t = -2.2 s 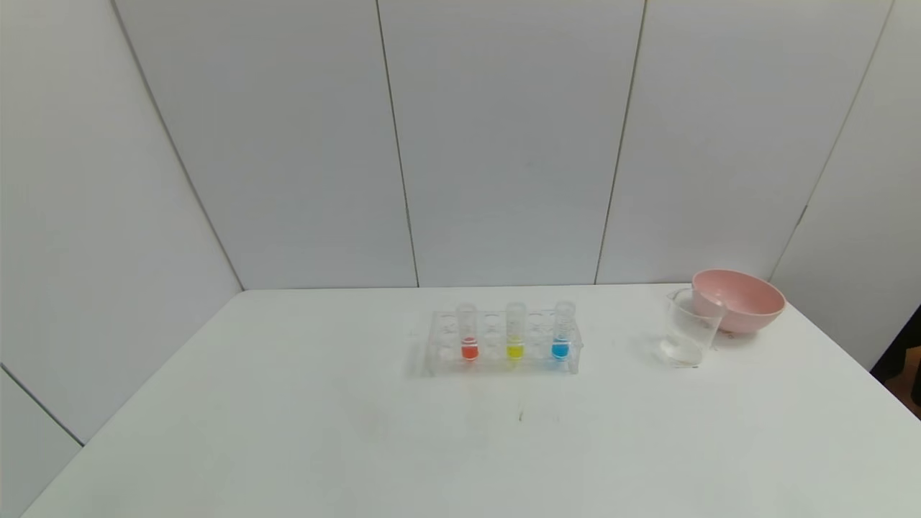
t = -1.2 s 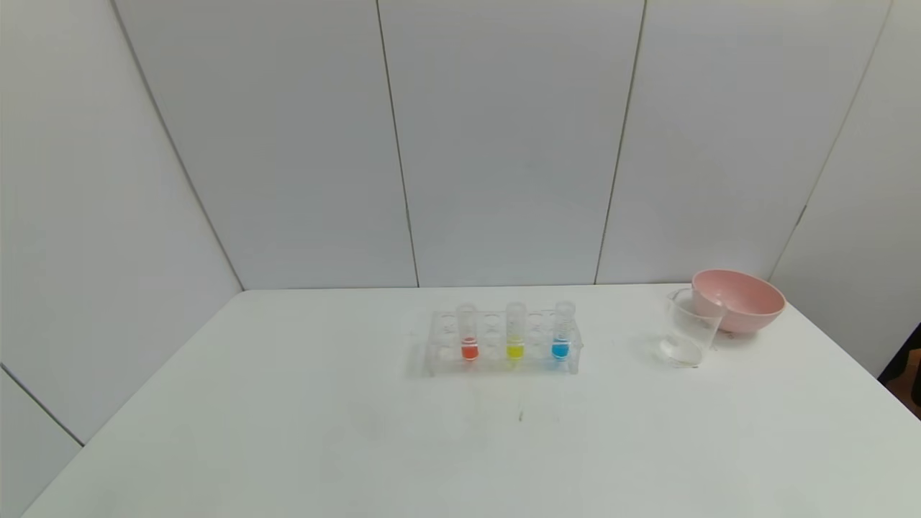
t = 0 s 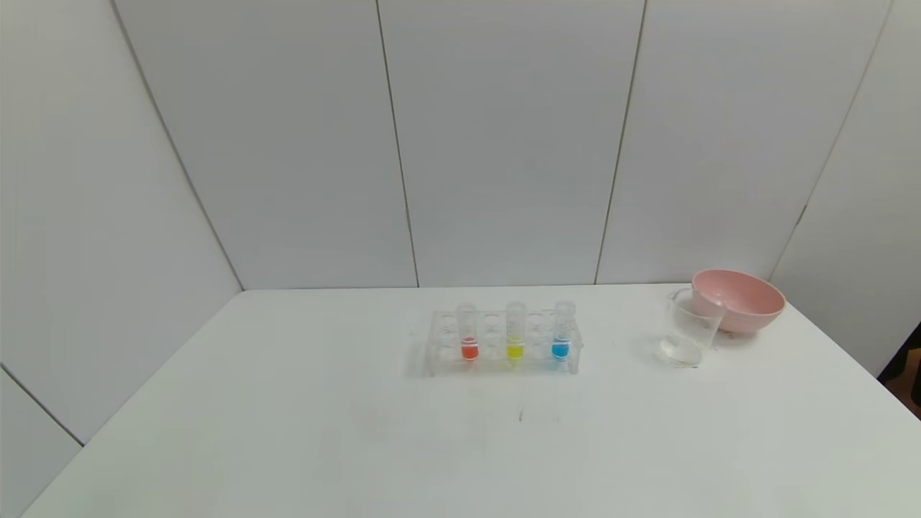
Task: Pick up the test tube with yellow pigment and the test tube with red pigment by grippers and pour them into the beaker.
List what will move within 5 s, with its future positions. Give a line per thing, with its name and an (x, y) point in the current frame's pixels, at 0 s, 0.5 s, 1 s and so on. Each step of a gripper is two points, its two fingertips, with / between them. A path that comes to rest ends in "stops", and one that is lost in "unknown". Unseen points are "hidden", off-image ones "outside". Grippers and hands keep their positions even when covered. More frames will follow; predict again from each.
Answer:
robot's right gripper: outside outside outside outside (850, 402)/outside (726, 365)/(813, 345) (590, 377)/(676, 352) (516, 373)/(597, 354) (453, 366)/(530, 351) (429, 361)/(499, 349) (431, 337)/(495, 330)

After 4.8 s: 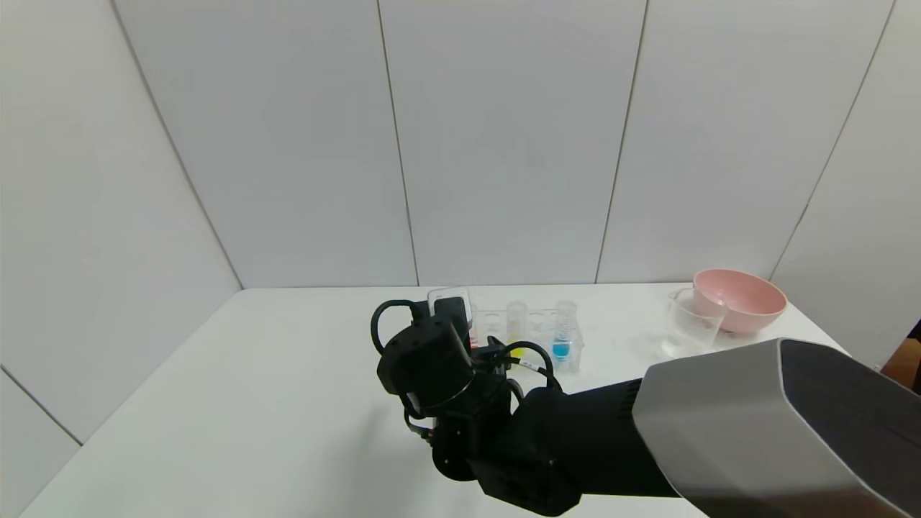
robot's right gripper: (426, 346)/(493, 337) (434, 330)/(495, 325) (442, 322)/(499, 318) (443, 321)/(501, 318) (442, 315)/(500, 312) (446, 317)/(497, 314) (464, 318)/(480, 317) (466, 319)/(482, 318) (463, 291)/(480, 290) (463, 276)/(481, 274) (462, 324)/(481, 318)

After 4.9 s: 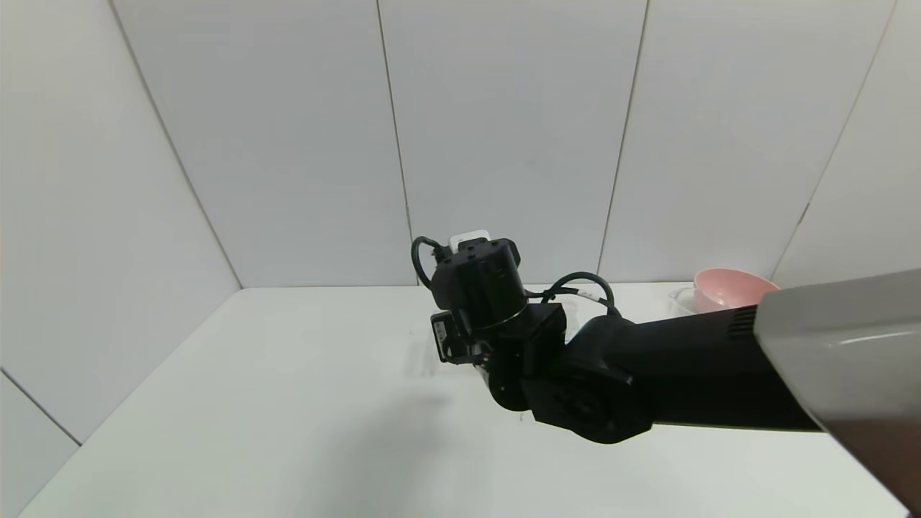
test tube with red pigment: hidden (528, 361) (612, 348) (690, 328) (738, 303) (771, 290) (782, 293) (762, 290) (743, 288) (743, 286) (752, 283)
robot's right gripper: (461, 310)/(480, 305) (495, 347)/(512, 337) (598, 338)/(608, 327) (681, 316)/(687, 305) (727, 294)/(731, 284) (760, 288)/(762, 277) (770, 298)/(769, 284) (742, 298)/(741, 284) (728, 292)/(728, 278) (727, 290)/(727, 276) (736, 290)/(735, 275)

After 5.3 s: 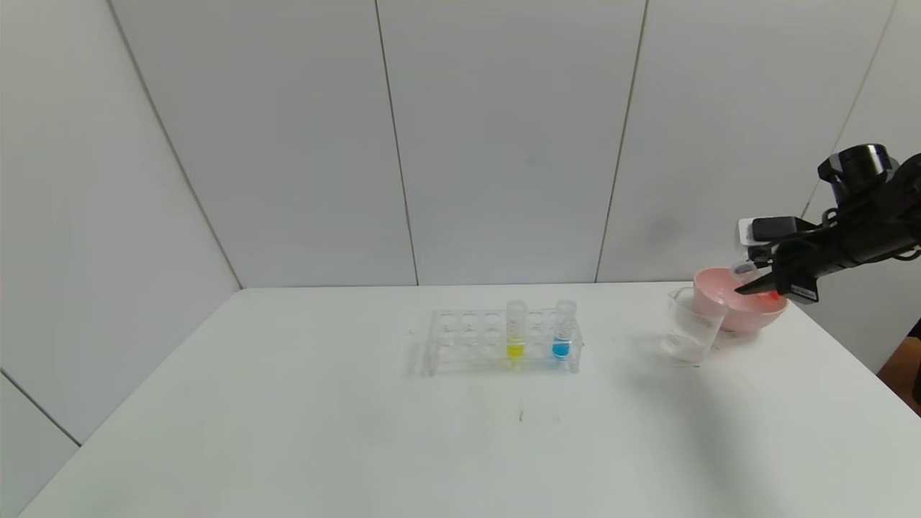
test tube with red pigment: (758, 281) (758, 277) (757, 273) (757, 269) (755, 270) (749, 269) (745, 269) (745, 267) stops
robot's right gripper: (739, 290)/(738, 275) (743, 284)/(741, 268) (744, 282)/(742, 267) (746, 283)/(743, 268) (747, 284)/(743, 268) (747, 282)/(742, 266) (747, 280)/(742, 264) (751, 278)/(745, 262) stops

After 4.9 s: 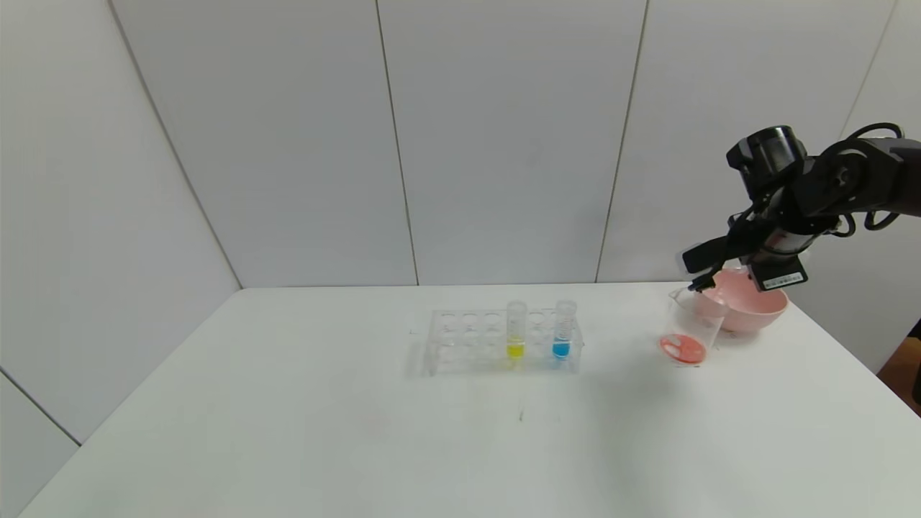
test tube with red pigment: (738, 265) (737, 267) (734, 266) (722, 261) (707, 231) (753, 179) (797, 208) (773, 247) (747, 269) (734, 284) (736, 287)
robot's right gripper: (753, 274)/(745, 258) (755, 276)/(748, 260) (750, 272)/(743, 256) (710, 266)/(709, 250) (686, 221)/(693, 210) (738, 149)/(750, 148) (803, 179)/(817, 179) (775, 231)/(789, 230) (743, 248)/(756, 248) (738, 256)/(750, 256) (740, 259)/(753, 259)

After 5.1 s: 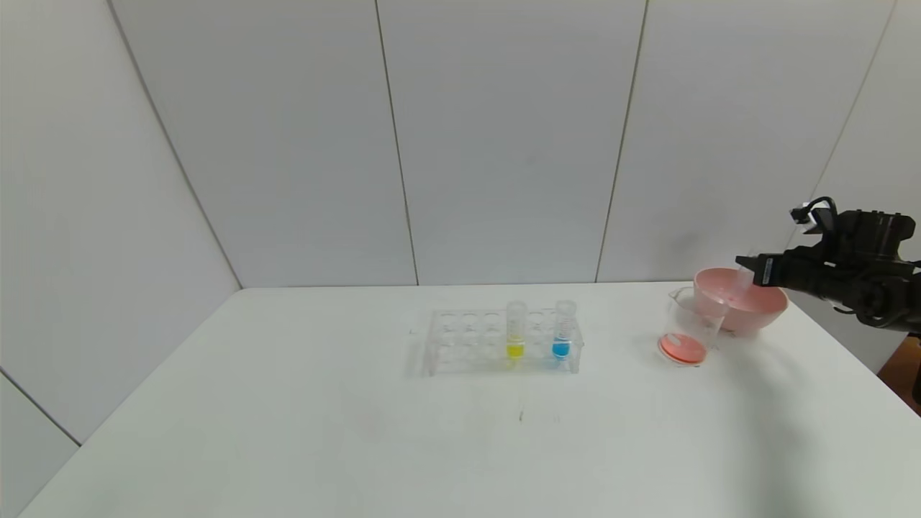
robot's right gripper: (740, 259)/(753, 259) (736, 261)/(758, 261) (727, 261)/(764, 261) (729, 247)/(774, 247) (730, 241)/(785, 240) (723, 271)/(784, 268) (675, 321)/(746, 315) (588, 348)/(663, 342) (517, 346)/(589, 338) (485, 341)/(551, 335) (486, 322)/(548, 320)

